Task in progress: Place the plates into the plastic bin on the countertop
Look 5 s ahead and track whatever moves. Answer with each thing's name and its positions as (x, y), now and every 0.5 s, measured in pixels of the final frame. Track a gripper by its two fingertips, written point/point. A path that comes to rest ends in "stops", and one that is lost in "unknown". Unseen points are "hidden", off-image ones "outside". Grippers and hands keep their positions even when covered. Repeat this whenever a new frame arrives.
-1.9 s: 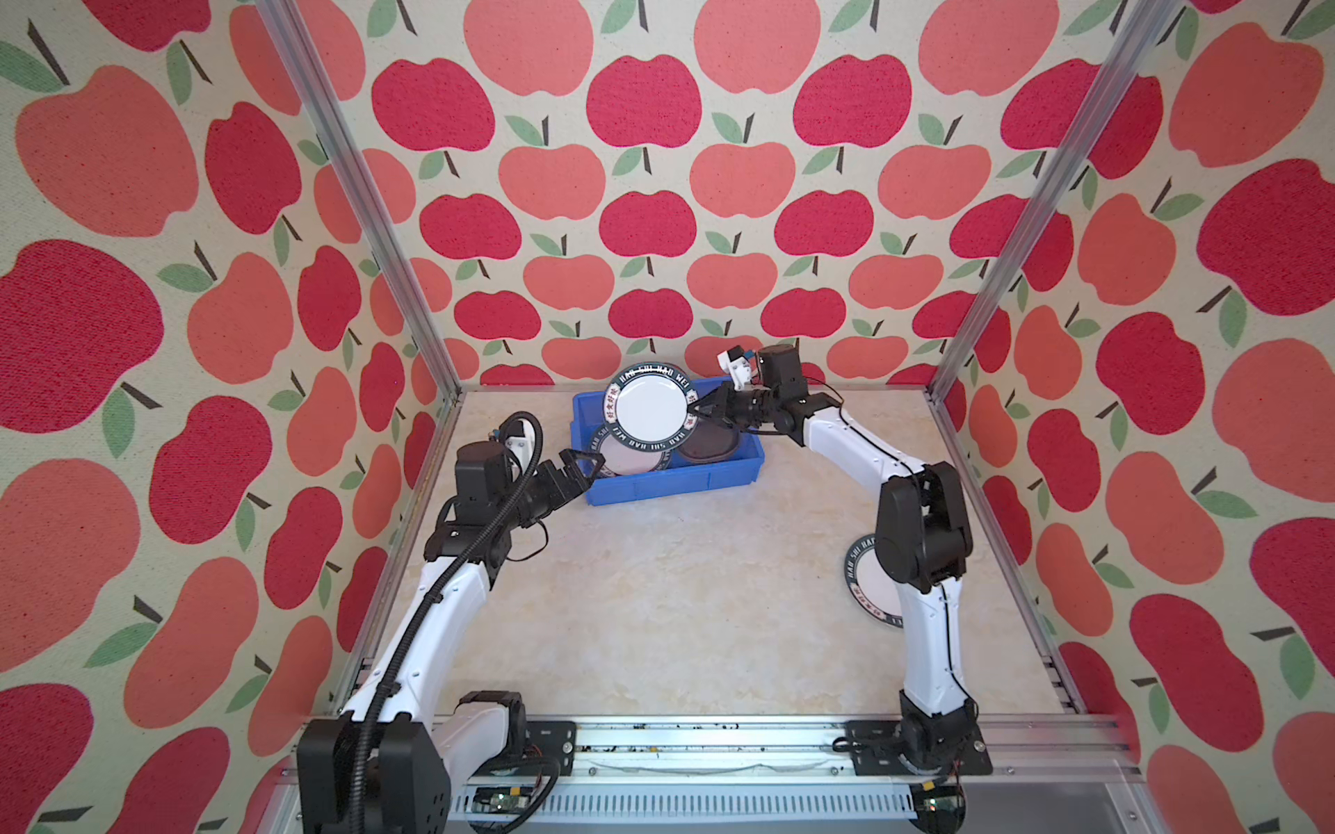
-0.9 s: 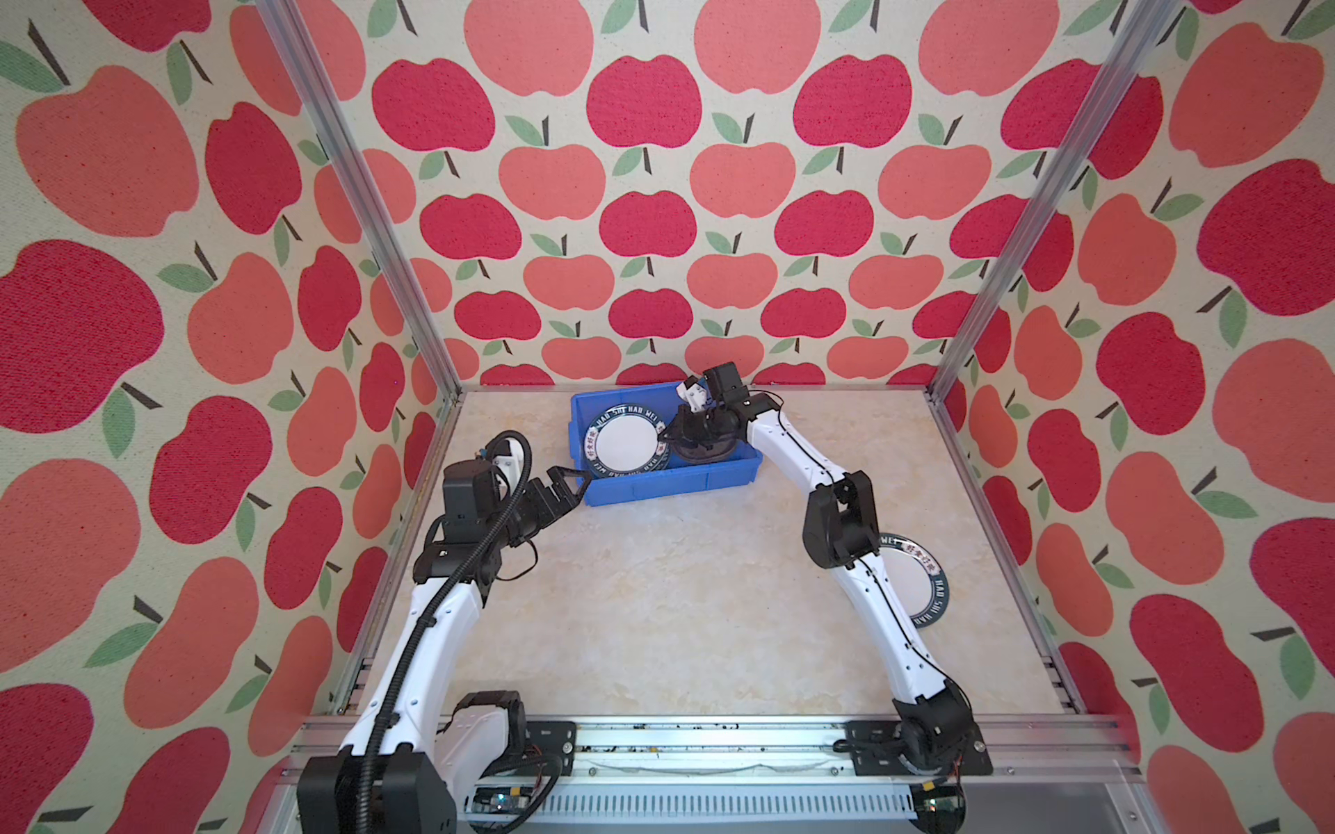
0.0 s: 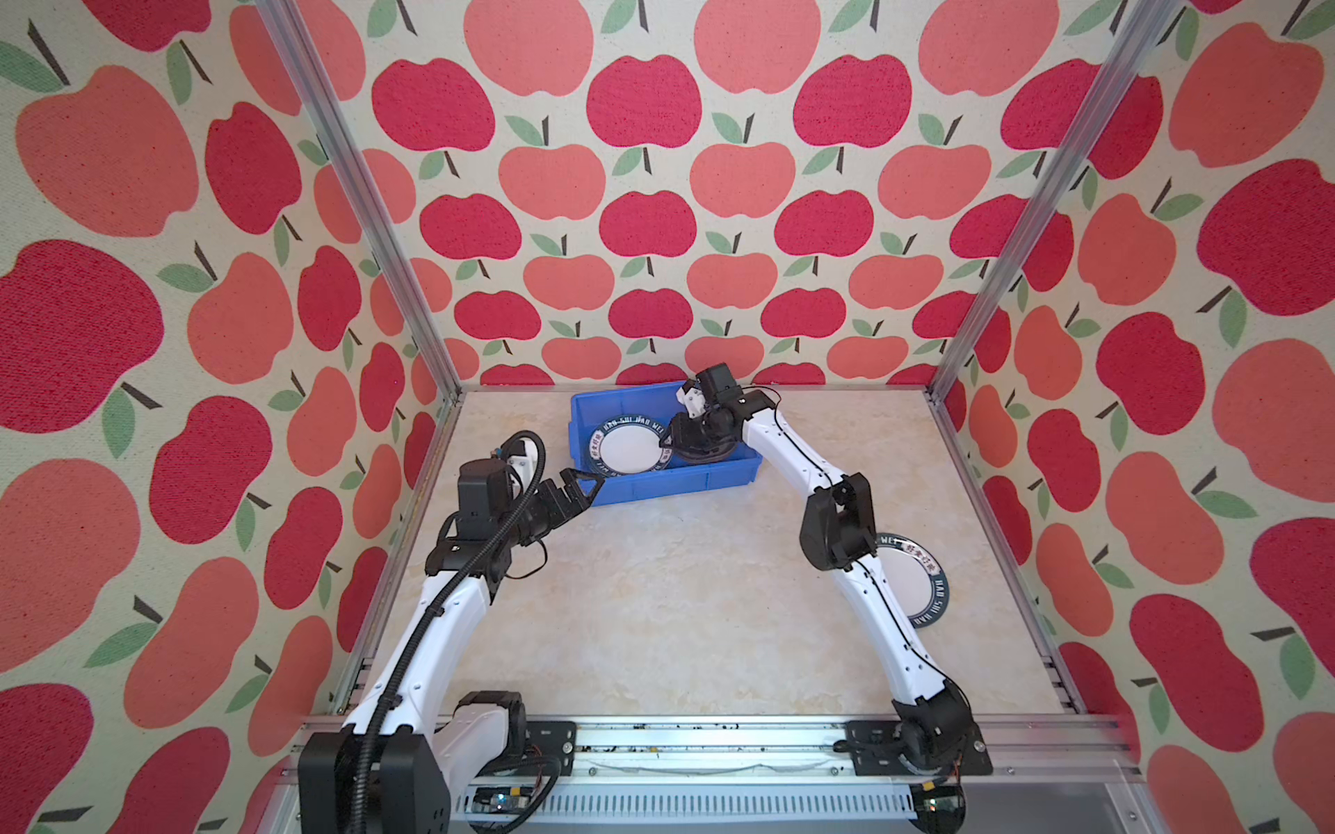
white plate with dark lettered rim: (895, 580) (895, 580) (895, 580) (895, 580) (895, 580) (895, 579) (892, 578) (882, 572) (860, 558) (851, 544) (849, 502)
robot's left gripper: (570, 501)/(602, 479) (594, 493)/(631, 479) (665, 515)/(706, 513) (727, 527)/(762, 529) (799, 530)/(829, 534) (802, 533)/(830, 536) (790, 522)/(817, 522) (791, 517)/(816, 517) (790, 518)/(815, 517) (783, 514)/(809, 511) (775, 494)/(805, 492)
robot's right gripper: (659, 444)/(673, 447) (676, 418)/(692, 418) (742, 458)/(760, 460) (854, 507)/(872, 517) (930, 546)/(949, 568) (953, 575)/(976, 613) (937, 579)/(957, 614) (920, 564)/(935, 596) (898, 558)/(903, 573) (888, 558)/(889, 560) (890, 546)/(891, 548)

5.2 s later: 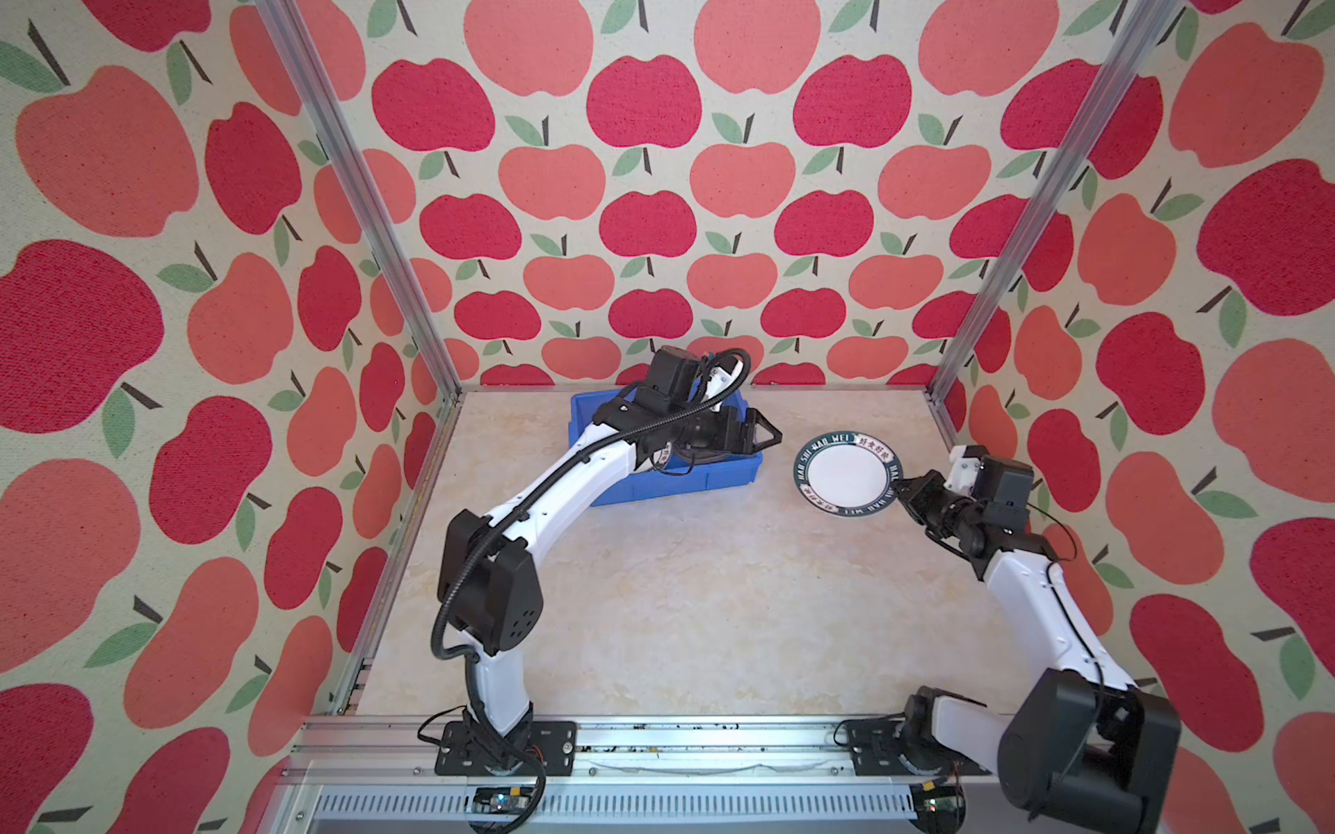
white plate with dark lettered rim: (847, 473) (747, 391) (673, 400) (640, 423) (629, 437) stops
robot's left gripper: (745, 438)/(781, 439) (622, 456)/(666, 449) (602, 489)/(646, 479) (578, 479)/(620, 464) (578, 484)/(618, 468) stops
robot's right gripper: (893, 484)/(894, 485) (788, 386)/(789, 387) (709, 395)/(710, 396) (677, 414)/(678, 415) (660, 425)/(661, 426) (661, 430)/(662, 431) (657, 427)/(671, 432) (654, 418)/(669, 423) (665, 425)/(681, 427) (661, 436)/(673, 437) (660, 437)/(672, 438)

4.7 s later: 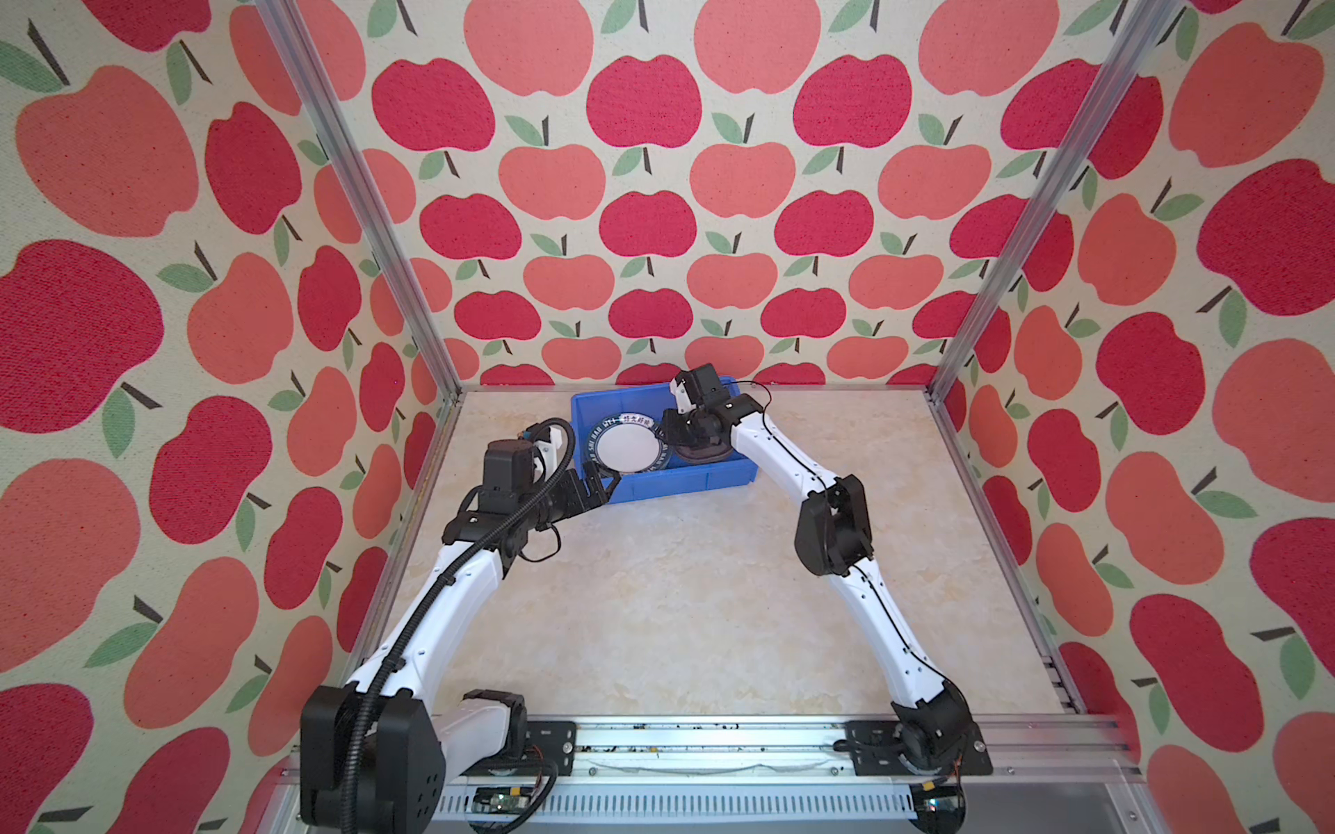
robot's left gripper: (579, 492)/(618, 476) (581, 492)/(619, 475) (569, 499)/(611, 483) (572, 496)/(615, 485) (572, 492)/(615, 482) (570, 485)/(619, 486) (567, 507)/(618, 512) (506, 492)/(562, 489) (481, 534)/(531, 521) (481, 518)/(529, 507) (482, 516)/(530, 506)
robot's right gripper: (655, 434)/(667, 435) (664, 425)/(676, 426) (686, 406)/(700, 404) (713, 424)/(729, 422) (735, 447)/(752, 445) (728, 435)/(758, 432) (735, 451)/(781, 441) (776, 451)/(827, 442) (818, 482)/(870, 479) (838, 490)/(893, 488) (850, 499)/(904, 498)

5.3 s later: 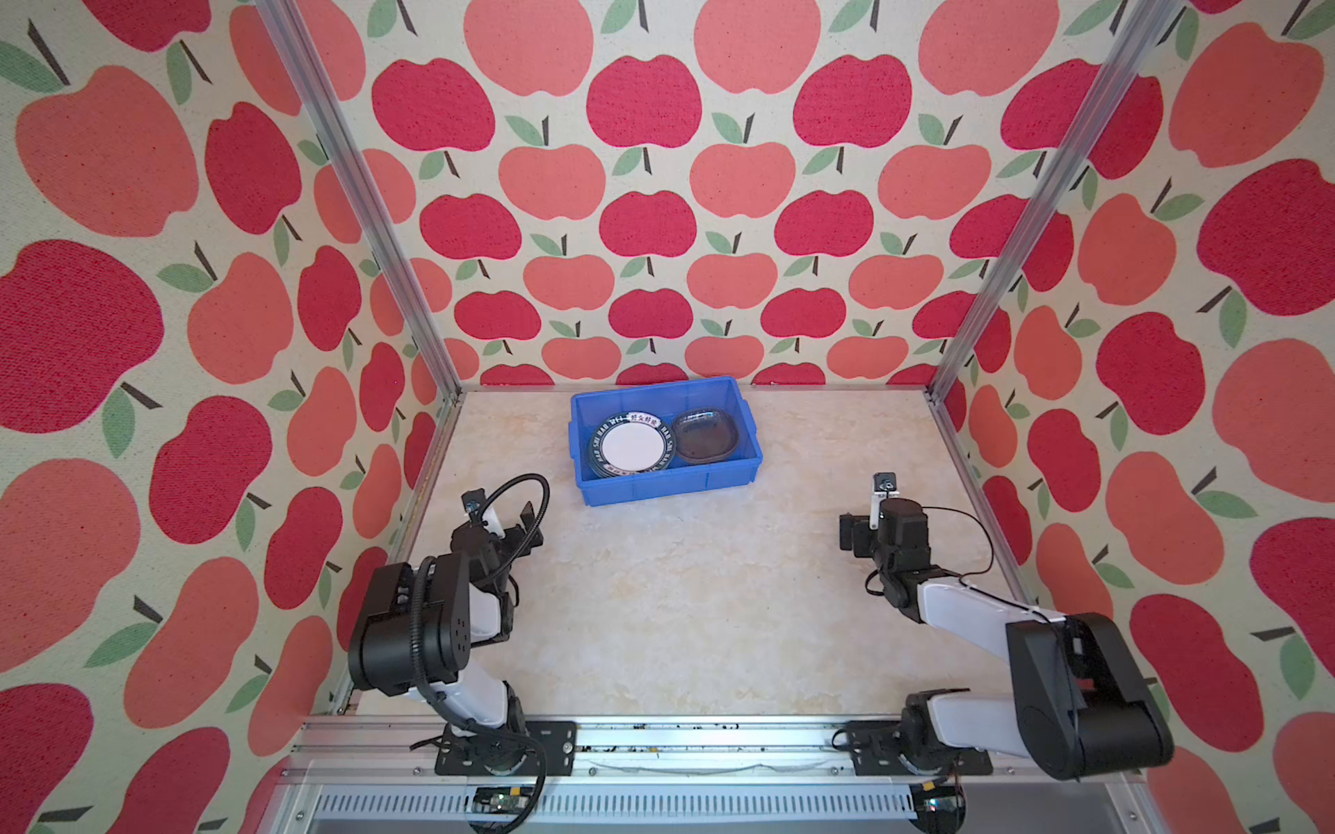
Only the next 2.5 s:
robot's right gripper: (849, 516)/(902, 515) (836, 495)/(886, 490) (857, 482)/(912, 480) (856, 509)/(907, 510) (858, 496)/(911, 498) (856, 495)/(907, 495)

